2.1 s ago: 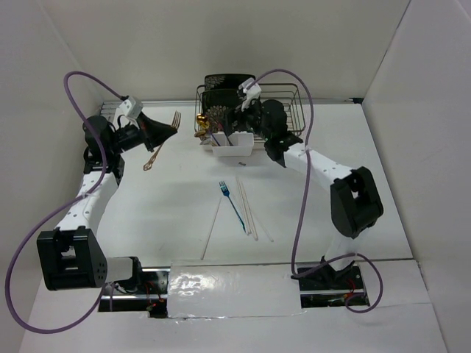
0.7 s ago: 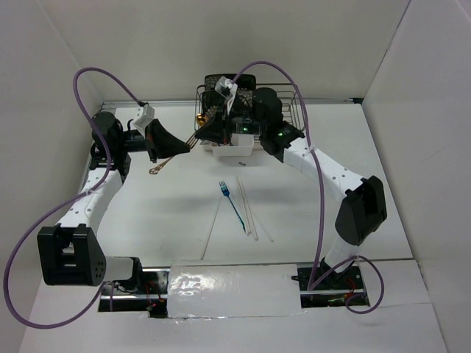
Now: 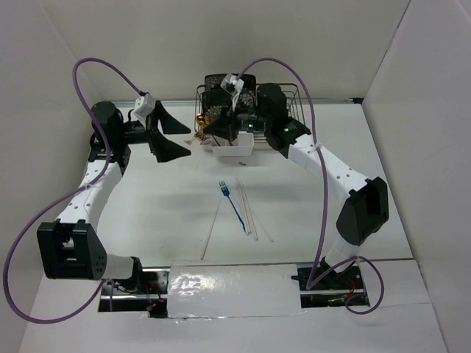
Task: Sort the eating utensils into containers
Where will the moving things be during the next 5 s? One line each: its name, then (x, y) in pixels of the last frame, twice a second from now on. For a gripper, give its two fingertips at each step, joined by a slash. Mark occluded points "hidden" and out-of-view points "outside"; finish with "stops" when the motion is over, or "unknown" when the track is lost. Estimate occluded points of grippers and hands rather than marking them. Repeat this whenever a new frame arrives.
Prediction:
gold fork: (199, 136) (215, 120) (230, 112) (237, 116) (234, 129) (233, 135) (227, 140) stops
robot's left gripper: (190, 131)/(191, 151) (169, 118)/(180, 136) (165, 119)/(177, 135) (166, 124)/(178, 137) (163, 124)/(177, 134) (161, 124)/(176, 133) (157, 126)/(174, 133) (157, 156)/(176, 156) (171, 185)/(188, 182) (171, 191)/(189, 187) (169, 190)/(187, 186)
robot's right gripper: (204, 129)/(204, 129) (226, 100)/(226, 100) (239, 90)/(239, 90) (250, 103)/(250, 103) (241, 112)/(241, 112) (238, 125)/(238, 125) (228, 117)/(247, 114) (249, 173)/(268, 168) (243, 209)/(257, 204) (227, 204)/(233, 201) (226, 206)/(232, 203)

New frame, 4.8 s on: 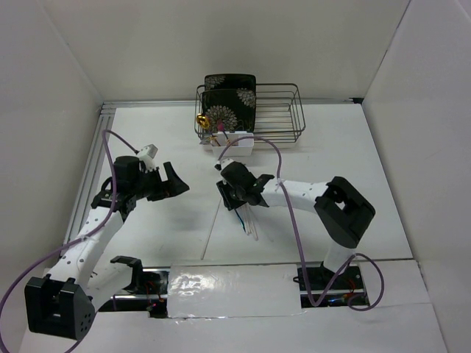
gold fork: (227, 141) (227, 141) (227, 141) (224, 142) (220, 143) stops
blue fork: (233, 206) (232, 208) (231, 205) (229, 187) (244, 122) (228, 114) (220, 117) (221, 122) (224, 136) stops
robot's left gripper: (169, 191)/(188, 187) (168, 190)/(187, 186) (168, 190)/(187, 186) (168, 188)/(187, 184) (170, 188)/(188, 184) (173, 186)/(191, 183) (174, 178)/(193, 176) (176, 171)/(194, 171) (176, 159)/(195, 161) (172, 160)/(191, 163) (167, 185)/(187, 181)
robot's right gripper: (225, 205)/(231, 201) (227, 205)/(232, 202) (228, 202)/(228, 202) (226, 196)/(226, 196) (244, 115)/(244, 115) (224, 111)/(224, 111) (217, 112)/(217, 112) (219, 118)/(219, 118) (219, 130)/(226, 117) (238, 112)/(256, 100) (242, 201)/(260, 195)

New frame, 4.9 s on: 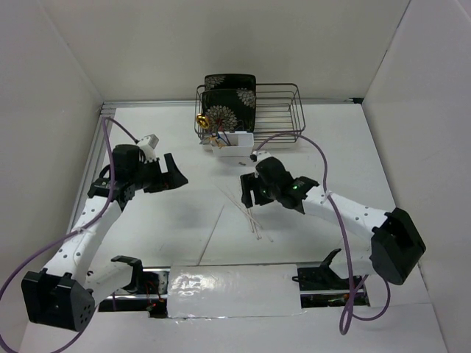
white chopstick: (246, 204) (246, 204) (245, 205) (244, 199) (242, 183) (254, 121) (241, 98) (237, 95) (235, 107) (234, 120) (235, 128)
white chopstick: (240, 207) (240, 207) (242, 206) (243, 200) (242, 186) (255, 123) (241, 99) (237, 96) (235, 108) (233, 122) (232, 132)
white chopstick: (250, 210) (250, 210) (249, 211) (248, 205) (246, 191) (258, 135) (261, 180) (261, 186) stops
robot's left gripper: (167, 183)/(187, 180) (167, 192)/(187, 188) (168, 192)/(187, 188) (168, 195)/(187, 190) (183, 188)/(197, 190) (184, 177)/(198, 183) (186, 166)/(200, 172) (186, 159)/(201, 166) (184, 153)/(199, 163) (180, 154)/(195, 166) (178, 148)/(194, 160)
robot's right gripper: (243, 199)/(261, 193) (242, 213)/(259, 207) (246, 210)/(250, 208) (246, 210)/(248, 210) (244, 194)/(246, 193) (257, 133)/(258, 132) (241, 108)/(243, 107) (236, 100)/(238, 99) (236, 120)/(237, 119) (238, 128)/(239, 126) (237, 128)/(251, 117)

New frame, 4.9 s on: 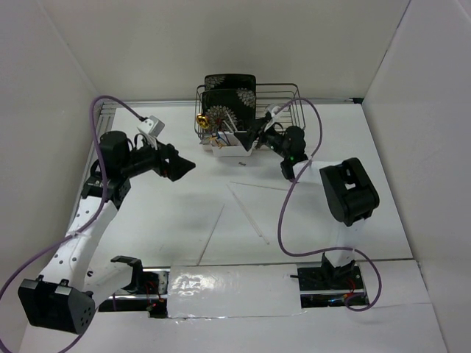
white chopstick: (261, 186) (261, 186) (261, 186) (261, 186) (261, 186) (260, 185) (247, 209) (248, 211) (229, 188) (215, 174) (208, 170)
robot's left gripper: (178, 152)/(195, 163) (175, 146)/(193, 154) (175, 157)/(193, 162) (171, 161)/(190, 165) (168, 163)/(187, 168) (165, 170)/(184, 176) (167, 172)/(186, 178) (168, 173)/(187, 180) (175, 180)/(191, 183) (193, 172)/(205, 171) (201, 162)/(209, 162)
robot's right gripper: (235, 132)/(247, 121) (253, 117)/(271, 104) (267, 177)/(278, 168) (268, 188)/(278, 180) (271, 189)/(274, 187) (264, 196)/(264, 196) (252, 222)/(252, 222) (253, 223)/(253, 223) (238, 204)/(238, 204) (217, 179)/(217, 179) (211, 180)/(211, 180)

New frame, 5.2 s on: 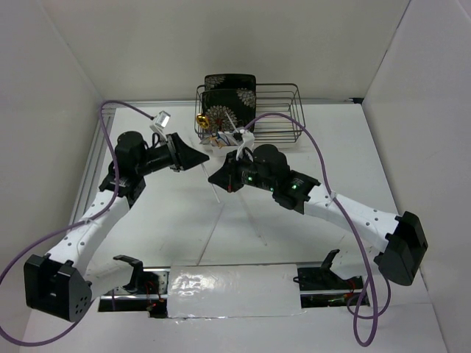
white chopstick: (205, 169) (204, 150) (231, 117) (243, 112) (245, 124) (241, 136) stops
white chopstick: (211, 235) (211, 235) (211, 235) (211, 235) (211, 235) (211, 235) (211, 235) (211, 235) (211, 235) (214, 215) (214, 215)
robot's left gripper: (205, 156)/(209, 156) (213, 140)/(214, 140) (239, 113)/(239, 114) (252, 107)/(253, 108) (253, 118)/(254, 120) (251, 106)/(255, 122) (200, 55)/(219, 71) (161, 136)/(183, 142) (157, 160)/(180, 163) (168, 193)/(189, 189) (180, 197)/(200, 194)
robot's right gripper: (209, 178)/(209, 178) (211, 159)/(233, 154) (266, 149)/(290, 153) (262, 161)/(286, 164) (260, 162)/(283, 164) (255, 169)/(277, 169) (246, 197)/(264, 193) (246, 218)/(257, 214) (248, 215)/(248, 215) (247, 218)/(247, 218) (243, 215)/(247, 213)

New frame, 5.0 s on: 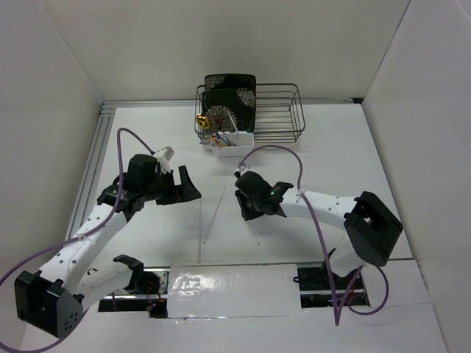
white chopstick: (247, 215) (247, 215) (247, 217) (244, 172) (239, 105) (235, 103) (235, 114) (239, 127) stops
robot's left gripper: (180, 197)/(200, 194) (178, 199)/(198, 196) (177, 199)/(197, 197) (180, 191)/(199, 190) (184, 186)/(202, 186) (182, 175)/(200, 177) (179, 169)/(197, 172) (178, 169)/(195, 172) (183, 195)/(201, 192) (185, 229)/(199, 226) (192, 237)/(202, 235)
robot's right gripper: (243, 216)/(248, 214) (245, 225)/(250, 222) (244, 219)/(244, 219) (244, 182)/(244, 182) (244, 116)/(244, 116) (242, 111)/(242, 111) (239, 124)/(239, 124) (241, 128)/(253, 118) (265, 149)/(283, 148) (272, 164)/(291, 166) (271, 166)/(289, 167)

